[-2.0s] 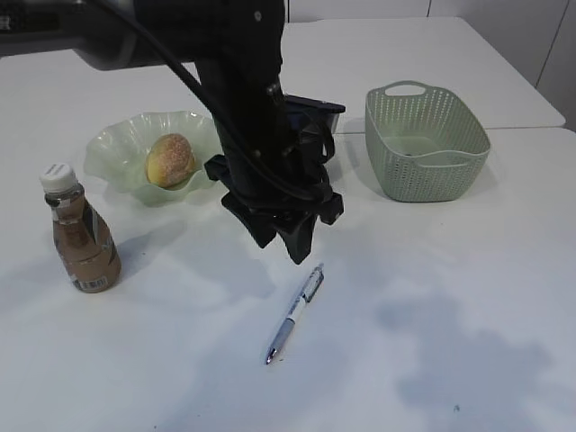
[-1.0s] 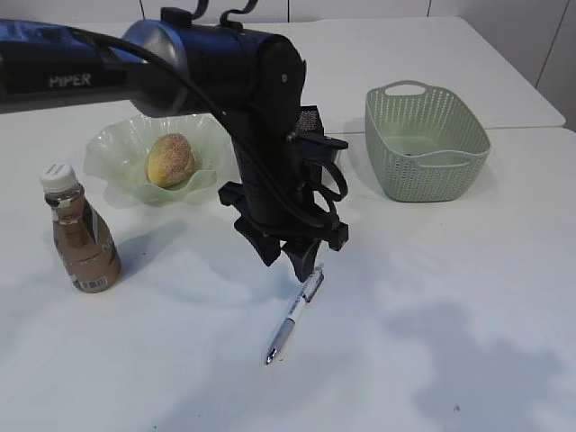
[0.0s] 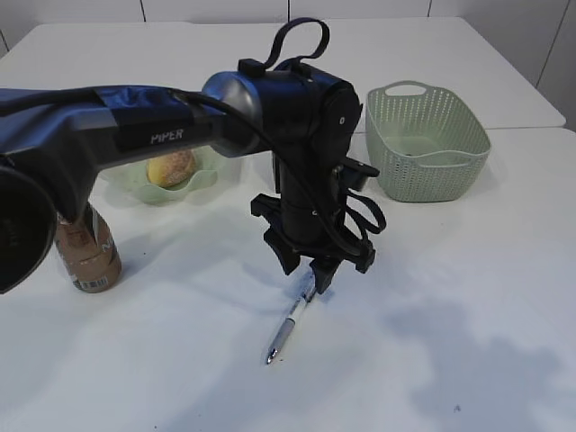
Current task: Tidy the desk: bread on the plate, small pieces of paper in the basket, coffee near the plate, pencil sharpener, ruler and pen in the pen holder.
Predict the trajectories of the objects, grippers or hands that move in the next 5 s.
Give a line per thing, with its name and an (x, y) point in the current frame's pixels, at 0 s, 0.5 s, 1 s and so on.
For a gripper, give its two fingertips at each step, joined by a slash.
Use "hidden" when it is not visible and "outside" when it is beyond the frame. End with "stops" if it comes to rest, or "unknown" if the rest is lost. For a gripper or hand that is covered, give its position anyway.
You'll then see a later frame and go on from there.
white and grey pen: (295, 313) (295, 313) (295, 313) (295, 313) (295, 313) (295, 313) (295, 313) (293, 310) (304, 286) (318, 241) (314, 194)
robot's left gripper: (294, 265)/(320, 280) (293, 273)/(319, 287) (293, 273)/(319, 286) (292, 280)/(318, 293) (292, 286)/(318, 299) (297, 288)/(313, 297) (298, 289)/(312, 296) (301, 290)/(309, 294) (302, 288)/(309, 291) (329, 219)/(337, 222) (316, 172)/(323, 175)

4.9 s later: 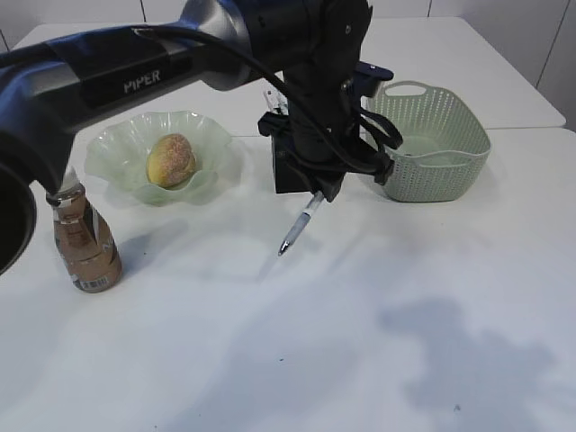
white and grey pen: (313, 204) (319, 140) (345, 105) (363, 75) (321, 40) (309, 21) (307, 23) (299, 35) (294, 38) (301, 50) (307, 66)
robot's left gripper: (319, 182)/(326, 185) (323, 116)/(330, 119) (351, 74)/(358, 77) (364, 41)/(372, 43) (323, 6)/(331, 6) outside outside (298, 9)/(302, 8) (296, 12)/(301, 12) (302, 26)/(306, 27) (309, 49)/(313, 51)

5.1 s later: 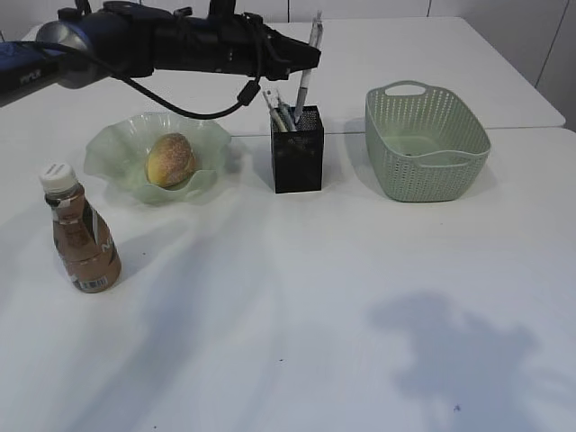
white and grey pen: (308, 68) (311, 93) (311, 105) (311, 113) (307, 139) (306, 144) stops
robot's left gripper: (310, 55)/(314, 57) (313, 78)/(316, 80) (314, 92)/(317, 94) (314, 99)/(318, 101) (298, 96)/(304, 101) (298, 98)/(307, 103) (298, 97)/(304, 101) (285, 43)/(290, 45) (245, 25)/(252, 25) outside (177, 7)/(197, 9)
robot's right gripper: outside outside outside outside outside outside outside outside (572, 214)/outside (567, 200)/outside (566, 200)/outside

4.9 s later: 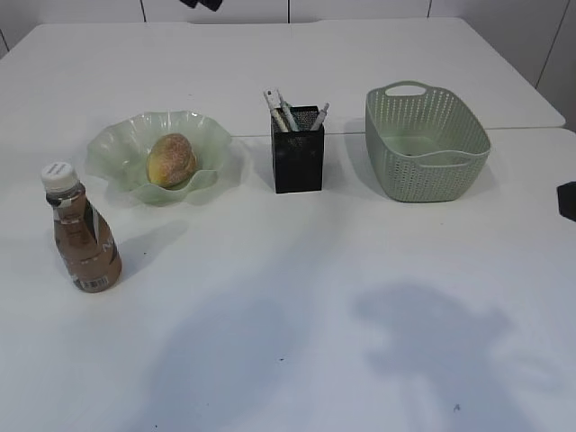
robot's left gripper: outside (114, 89)/(137, 95) (26, 135)/(51, 143) outside outside outside stops
robot's right gripper: (566, 200)/outside (566, 200)/outside (573, 217)/outside outside outside outside stops

